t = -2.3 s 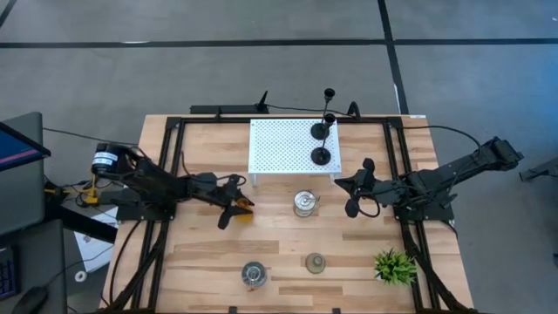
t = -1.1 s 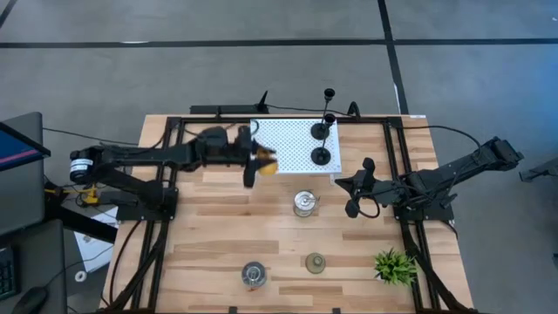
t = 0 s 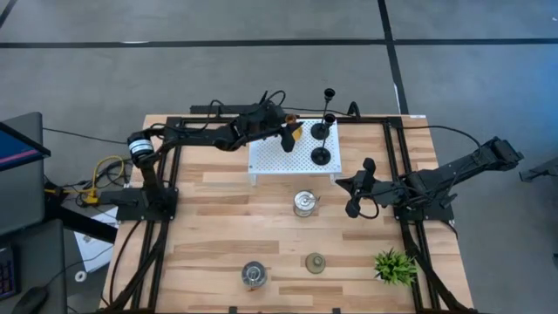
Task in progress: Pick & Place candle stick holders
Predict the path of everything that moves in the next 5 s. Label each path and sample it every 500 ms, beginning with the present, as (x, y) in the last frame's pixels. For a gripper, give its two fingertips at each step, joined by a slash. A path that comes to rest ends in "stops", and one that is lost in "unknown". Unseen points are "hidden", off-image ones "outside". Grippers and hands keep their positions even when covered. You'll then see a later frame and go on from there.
left gripper: (300, 116)/(303, 122) (300, 116)/(303, 122) (301, 117)/(305, 123) (301, 118)/(306, 124) (302, 118)/(306, 124) (302, 118)/(307, 123) (302, 117)/(307, 124) (303, 114)/(309, 125) (298, 109)/(304, 121) (279, 124)/(282, 133) (260, 140)/(261, 145)

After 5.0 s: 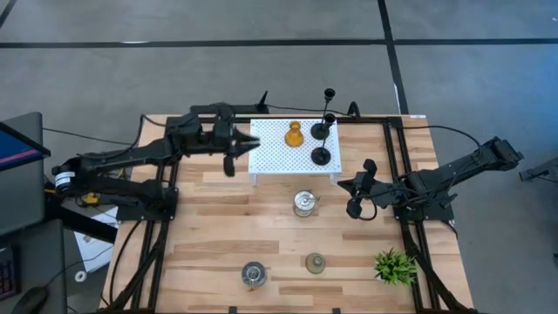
left gripper: (260, 140)/(261, 145) (257, 170)/(257, 172) (262, 182)/(261, 183) stops
right gripper: (337, 181)/(337, 183) (337, 179)/(337, 181) (334, 174)/(334, 176) (332, 200)/(332, 202) (327, 219)/(327, 221) (322, 235)/(323, 238) (316, 250)/(319, 256) (317, 256)/(321, 267) (315, 257)/(319, 266) (316, 255)/(320, 262) (318, 248)/(321, 255)

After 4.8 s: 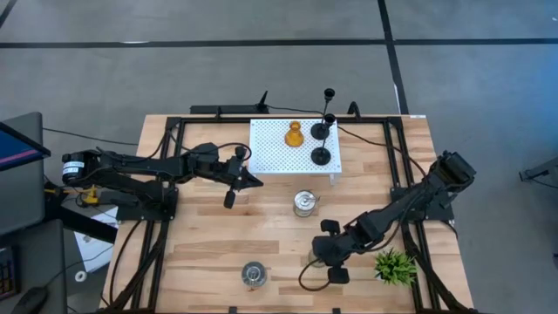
green glass candle holder: (318, 257) (318, 247) (318, 238) (318, 229) (311, 206) (300, 175) (296, 160) hidden hidden hidden hidden
right gripper: (318, 252)/(321, 259) (318, 241)/(321, 248) (318, 232)/(321, 239) (318, 223)/(321, 230) (311, 198)/(313, 205) (300, 164)/(301, 171) (298, 148)/(298, 155) (298, 147)/(299, 154) (298, 147)/(299, 154) (298, 147)/(299, 156) (297, 145)/(298, 160)

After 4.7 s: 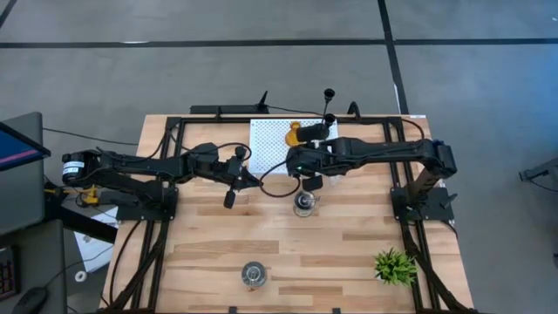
left gripper: (263, 183)/(263, 185) (263, 183)/(263, 185) (263, 183)/(263, 185) (263, 183)/(263, 185) (263, 183)/(263, 185) (263, 183)/(263, 185) (263, 185)/(263, 187) (262, 196)/(262, 198) (264, 212)/(264, 213) (268, 215)/(268, 216) (278, 212)/(278, 214)
right gripper: (297, 147)/(299, 158) (299, 148)/(300, 164) (307, 165)/(309, 178) (308, 172)/(309, 175) (310, 167)/(310, 169) (304, 160)/(304, 162) (303, 160)/(303, 162) (315, 172)/(315, 174) (323, 171)/(323, 172) stops

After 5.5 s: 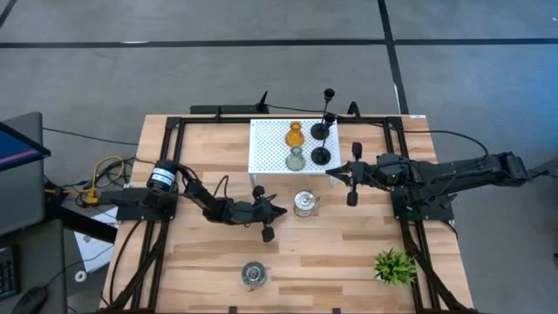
clear glass holder with silver base: (304, 203) (304, 203) (304, 203) (304, 203) (305, 203) (306, 203) (307, 203) (310, 205) (315, 206) stops
left gripper: (288, 210)/(288, 212) (290, 205)/(292, 216) (289, 198)/(293, 214) (289, 196)/(293, 213) (290, 194)/(296, 212) (295, 194)/(300, 213) (300, 194)/(305, 214) (308, 195)/(314, 217) (312, 195)/(318, 217) stops

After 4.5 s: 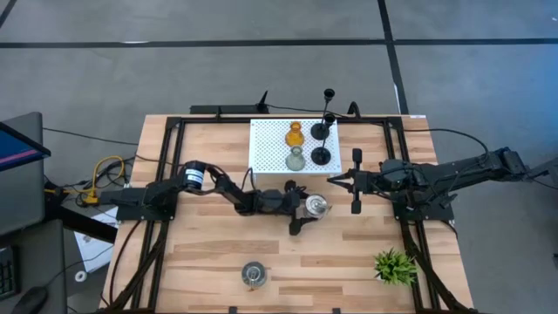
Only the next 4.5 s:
clear glass holder with silver base: (315, 207) (315, 208) (303, 208) (281, 196) (267, 172) (265, 143) (265, 134) stops
left gripper: (313, 196)/(318, 218) (313, 198)/(318, 220) (300, 197)/(306, 220) (275, 186)/(287, 208) (260, 163)/(276, 181) (258, 137)/(275, 150) (258, 129)/(275, 141) stops

